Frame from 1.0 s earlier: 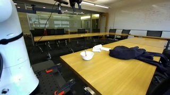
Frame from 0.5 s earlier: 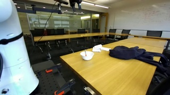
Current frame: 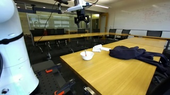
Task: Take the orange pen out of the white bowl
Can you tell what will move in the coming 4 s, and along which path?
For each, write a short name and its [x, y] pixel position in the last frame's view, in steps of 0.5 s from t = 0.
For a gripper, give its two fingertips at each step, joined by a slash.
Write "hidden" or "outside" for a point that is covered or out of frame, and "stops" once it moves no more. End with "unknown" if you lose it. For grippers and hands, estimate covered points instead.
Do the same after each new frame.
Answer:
orange pen: [86, 54] [86, 54] [86, 54] [86, 54] [86, 53] [86, 53] [89, 52] [94, 52] [93, 60]
gripper: [87, 27]/[79, 28] [88, 42]/[80, 41] [88, 43]/[80, 43] [89, 51]/[82, 51] [90, 55]/[83, 54] [88, 55]/[86, 55] [87, 49]/[86, 49] [95, 50]/[94, 49] [97, 63]/[96, 62]

